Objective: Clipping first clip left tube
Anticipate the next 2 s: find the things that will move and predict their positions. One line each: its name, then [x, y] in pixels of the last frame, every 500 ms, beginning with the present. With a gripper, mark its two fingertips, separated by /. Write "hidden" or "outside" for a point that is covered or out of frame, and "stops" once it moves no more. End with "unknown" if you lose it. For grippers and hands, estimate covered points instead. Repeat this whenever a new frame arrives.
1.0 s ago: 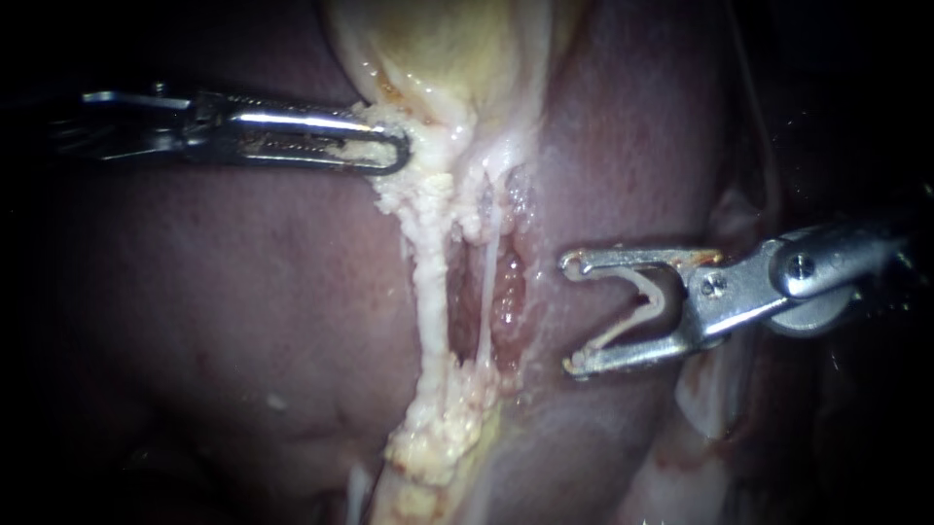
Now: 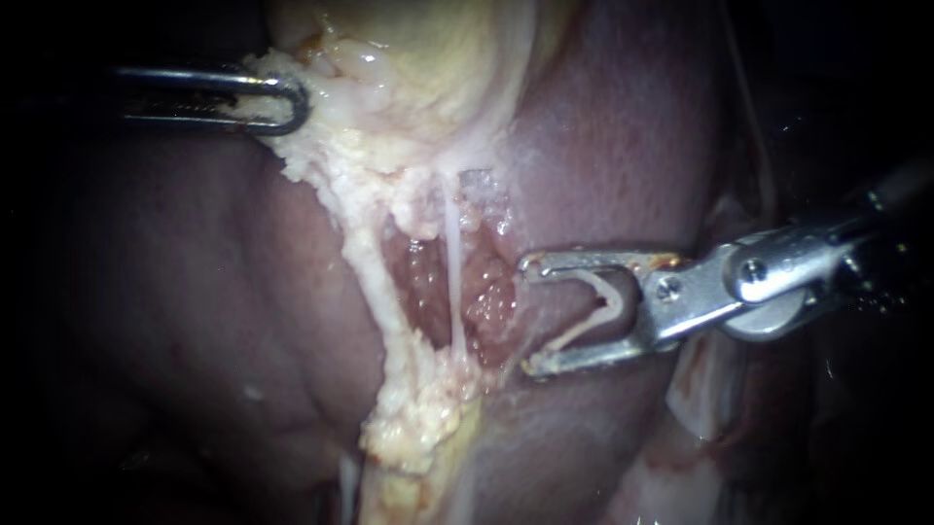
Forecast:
white surgical clip: [575, 315] [482, 336] [435, 353] [410, 391] [391, 420]
thick white duct: [375, 283] [375, 283] [373, 284] [368, 294] [364, 315]
right gripper: [522, 267]/[524, 369] [437, 295]/[433, 391] [393, 316]/[386, 410] [349, 361]/[361, 448] [333, 408]/[340, 456]

